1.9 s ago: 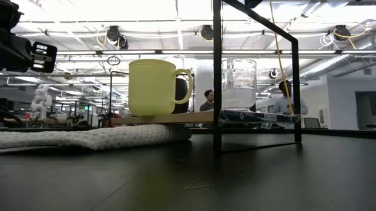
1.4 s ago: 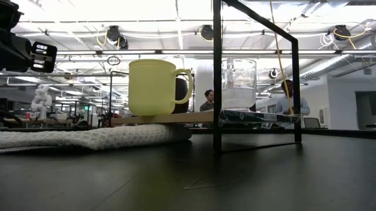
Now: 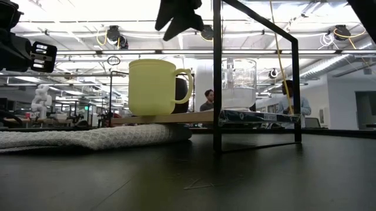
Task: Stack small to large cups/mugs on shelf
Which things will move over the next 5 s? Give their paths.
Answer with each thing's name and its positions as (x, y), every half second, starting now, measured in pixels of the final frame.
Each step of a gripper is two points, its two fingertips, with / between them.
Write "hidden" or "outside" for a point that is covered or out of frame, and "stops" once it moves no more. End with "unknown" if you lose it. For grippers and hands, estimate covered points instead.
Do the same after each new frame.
yellow mug: (156, 87) (156, 87) (156, 87) (156, 87) (158, 88) (164, 88) (171, 88) (178, 89) (185, 89) stops
right gripper: (157, 30)/(165, 41) (160, 46)/(167, 56) (162, 60)/(171, 68) (165, 67)/(173, 73) (168, 70)/(175, 74) (173, 72)/(177, 73) (179, 72)/(183, 73) (185, 73)/(189, 74) (192, 74)/(194, 75) (188, 74)/(193, 76) (187, 65)/(195, 70)

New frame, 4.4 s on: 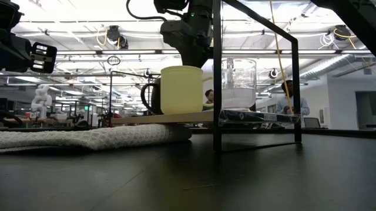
left gripper: (29, 43)/(27, 42) (29, 43)/(27, 42) (29, 43)/(27, 42) (31, 40)/(29, 39) (33, 38)/(30, 36) (34, 36)/(31, 35) (33, 36)/(30, 34) (32, 36)/(29, 34) (38, 28)/(36, 27) (49, 16)/(47, 15) (61, 4)/(58, 2)
right gripper: (189, 74)/(192, 76) (187, 73)/(194, 76) (189, 36)/(198, 45) outside outside outside outside (322, 0)/(324, 0) (322, 3)/(324, 3) (323, 7)/(324, 9) (323, 12)/(324, 14)

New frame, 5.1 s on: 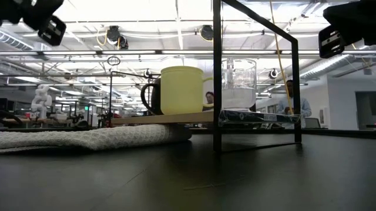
left gripper: (63, 1)/(60, 0) (106, 21)/(103, 19) (149, 41)/(146, 39) (185, 59)/(181, 56) (190, 68)/(188, 66) (190, 60)/(187, 61) (197, 53)/(194, 54) (195, 54)/(192, 55) (185, 53)/(180, 56) (185, 57)/(176, 64) (182, 69)/(176, 74)
right gripper: (323, 13)/(324, 15) (323, 13)/(324, 15) (323, 13)/(324, 16) (323, 14)/(324, 17) (324, 19)/(324, 21) (324, 21)/(324, 24) (324, 23)/(324, 25) (323, 23)/(324, 25) stops

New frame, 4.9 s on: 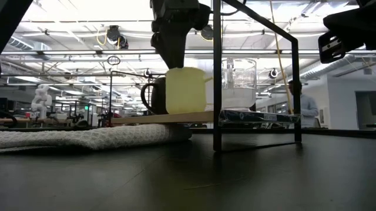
left gripper: (181, 70)/(175, 74) (186, 67)/(182, 73) (191, 68)/(185, 74) (194, 66)/(187, 74) (195, 65)/(188, 74) (197, 65)/(190, 75) (197, 75)/(189, 80) (198, 77)/(189, 82) (197, 78)/(192, 81) (195, 80)/(192, 80) (184, 79)/(185, 78)

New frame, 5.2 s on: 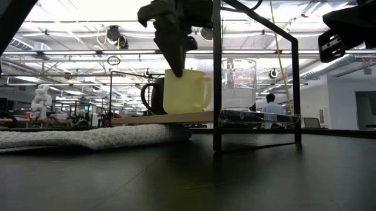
yellow mug: (186, 91) (176, 72) (174, 52) (166, 86) (169, 49) (174, 51) (175, 63) (176, 72) (175, 84) (172, 86) (170, 88)
left gripper: (179, 77)/(181, 76) (164, 52)/(168, 50) (154, 33)/(158, 31) (142, 69)/(147, 66) (145, 39)/(149, 38) (149, 42)/(153, 40) (150, 55)/(154, 53) (153, 62)/(157, 60) (151, 72)/(155, 71) (148, 74)/(152, 73) (146, 76)/(150, 74)

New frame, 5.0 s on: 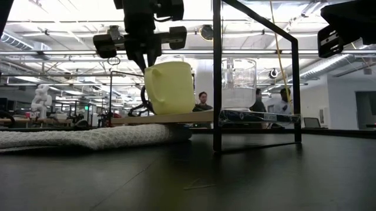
yellow mug: (170, 88) (173, 89) (177, 90) stops
left gripper: (146, 76)/(150, 74) (151, 75)/(156, 73) (157, 75)/(162, 72) (160, 75)/(166, 72) outside outside outside (93, 33)/(91, 31) (96, 51)/(94, 48) (97, 58)/(95, 56) (95, 59)/(93, 57)
right gripper: (321, 11)/(321, 13) (321, 11)/(321, 13) (321, 11)/(321, 13) (321, 11)/(321, 13) (320, 12)/(321, 15) (320, 14)/(321, 16) (320, 15)/(321, 17) (321, 16)/(321, 18) (321, 17)/(321, 20) (321, 21)/(322, 24) (321, 23)/(322, 26)

